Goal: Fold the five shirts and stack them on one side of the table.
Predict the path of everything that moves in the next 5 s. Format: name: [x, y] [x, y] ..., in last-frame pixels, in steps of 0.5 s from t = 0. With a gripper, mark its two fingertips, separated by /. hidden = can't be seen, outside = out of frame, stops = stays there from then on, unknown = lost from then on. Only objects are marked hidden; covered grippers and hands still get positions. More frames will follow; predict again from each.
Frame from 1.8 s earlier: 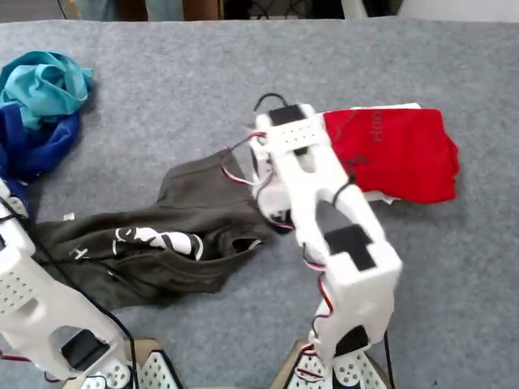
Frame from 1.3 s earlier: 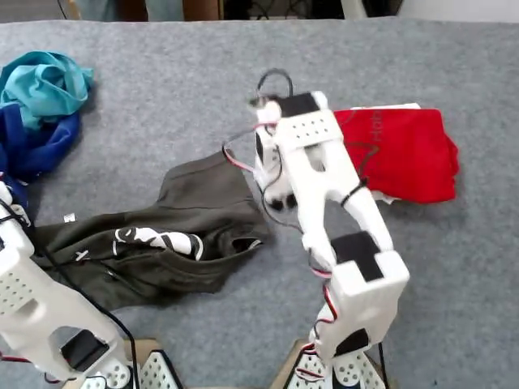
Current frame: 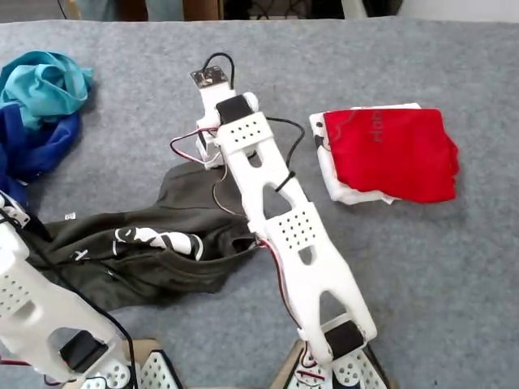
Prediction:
dark olive printed T-shirt: [149, 241] [149, 241] [149, 241] [149, 241] [149, 241] [149, 241] [150, 240] [152, 238] [154, 232] [156, 226] [158, 221]
left gripper: [53, 240]/[43, 246] [52, 239]/[42, 246] [49, 236]/[40, 243] [48, 236]/[39, 242] [48, 236]/[39, 242] [48, 236]/[39, 242] [48, 236]/[39, 242] [39, 227]/[32, 231] [56, 207]/[50, 211] [74, 188]/[67, 190] [88, 173]/[81, 176]
right gripper: [222, 168]/[241, 161] [219, 166]/[237, 160] [216, 165]/[231, 160] [218, 161]/[235, 156] [219, 164]/[232, 160] [220, 169]/[227, 166] [229, 164]/[235, 161] [234, 159]/[240, 156] [247, 149]/[254, 147] [261, 140]/[267, 138] [272, 133]/[278, 131]

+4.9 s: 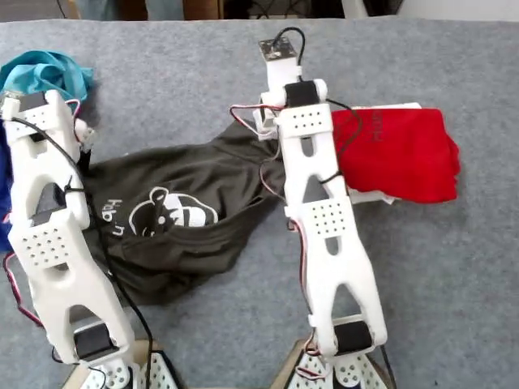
dark olive printed T-shirt: [158, 220] [158, 221] [157, 222] [157, 222] [157, 222] [157, 223] [154, 211] [155, 198] [157, 201] [158, 203] [161, 211]
left gripper: [88, 172]/[81, 174] [90, 178]/[83, 181] [91, 182]/[83, 185] [90, 182]/[80, 185] [87, 183]/[79, 186] [84, 185]/[79, 187] [72, 130]/[66, 132] [70, 109]/[64, 112] [90, 125]/[79, 130] [122, 158]/[107, 162] [126, 199]/[114, 202]
right gripper: [272, 132]/[278, 130] [272, 136]/[278, 135] [272, 139]/[278, 137] [272, 139]/[278, 137] [272, 139]/[278, 137] [272, 139]/[278, 137] [272, 132]/[279, 130] [273, 100]/[280, 99] [282, 99]/[289, 97] [283, 98]/[290, 97] [289, 95]/[297, 93]

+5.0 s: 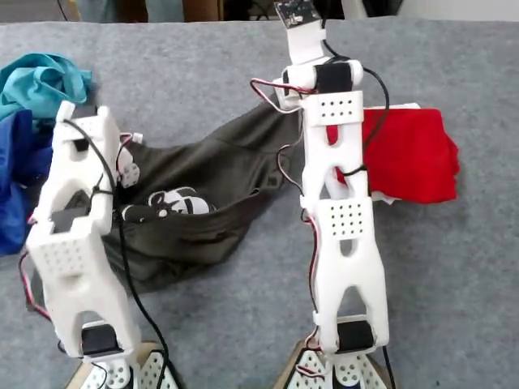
dark olive printed T-shirt: [161, 211] [151, 229] [152, 227] [152, 227] [152, 227] [152, 227] [157, 226] [159, 226] [159, 226] [160, 226] [164, 227]
left gripper: [126, 199]/[114, 202] [119, 240]/[109, 240] [96, 197]/[82, 203] [84, 193]/[70, 199] [34, 229]/[18, 231] [18, 248]/[5, 249] [19, 249]/[6, 250] [18, 249]/[5, 250] [13, 247]/[2, 248] stops
right gripper: [289, 95]/[297, 93] [311, 94]/[329, 94] [307, 136]/[330, 126] [266, 169]/[285, 164] [204, 220]/[221, 211] [217, 234]/[225, 229] [289, 257]/[301, 252] [289, 256]/[304, 251] [230, 234]/[245, 227] [244, 246]/[254, 241] [297, 265]/[309, 260]

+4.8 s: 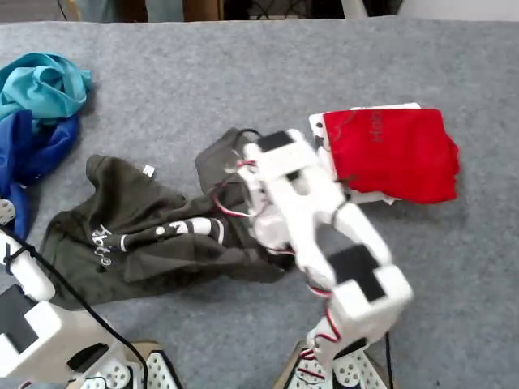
left gripper: [12, 247]/[2, 248] [12, 247]/[2, 248] [21, 244]/[6, 246] [21, 244]/[6, 246] [33, 230]/[18, 235] [45, 221]/[29, 228] [57, 229]/[40, 234] [66, 236]/[49, 240] [66, 236]/[49, 240] [65, 228]/[48, 232] [59, 189]/[42, 192]
right gripper: [284, 268]/[293, 263] [316, 259]/[332, 256] [242, 214]/[259, 207] [279, 226]/[290, 221] [266, 184]/[283, 178] [254, 151]/[273, 145] [240, 155]/[258, 149] [230, 158]/[245, 152] [236, 155]/[243, 152] [241, 152]/[248, 148] [242, 152]/[249, 148]

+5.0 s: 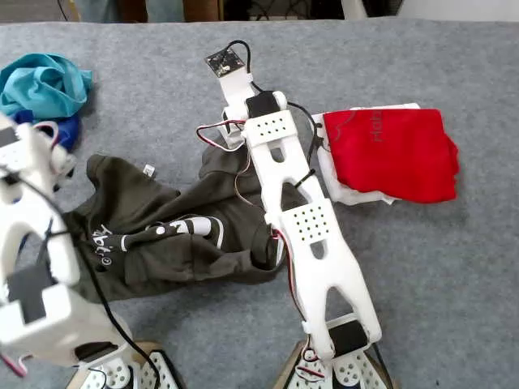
left gripper: [59, 189]/[42, 192] [100, 144]/[84, 156] [109, 159]/[94, 165] [115, 142]/[96, 154] [108, 151]/[94, 158] [105, 163]/[96, 164] [108, 152]/[96, 160] [115, 136]/[96, 151] [118, 141]/[99, 154] [109, 161]/[103, 162] [102, 146]/[97, 148]
right gripper: [242, 152]/[249, 148] [242, 152]/[249, 148] [242, 152]/[249, 148] [242, 152]/[249, 148] [242, 152]/[249, 148] [242, 152]/[249, 148] [242, 152]/[249, 148] [242, 152]/[249, 148] [242, 152]/[249, 148] [242, 152]/[249, 148] [242, 126]/[248, 123]

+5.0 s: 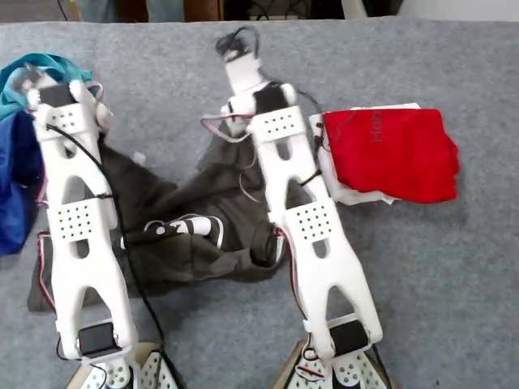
dark olive printed T-shirt: [166, 220] [166, 142] [219, 101] [255, 178] [276, 205] [239, 194] [255, 162] [270, 185] [276, 202] [232, 193] [203, 154]
left gripper: [102, 146]/[97, 148] [39, 58]/[32, 58] outside outside outside outside outside outside outside outside [18, 83]/[8, 81]
right gripper: [242, 126]/[248, 123] [284, 6]/[294, 3] [388, 0]/[402, 0] [454, 0]/[475, 0] [496, 44]/[512, 41] [389, 0]/[409, 0] [434, 4]/[462, 0] [492, 1]/[503, 0] [503, 19]/[517, 17] [374, 0]/[395, 0] [273, 0]/[284, 0]

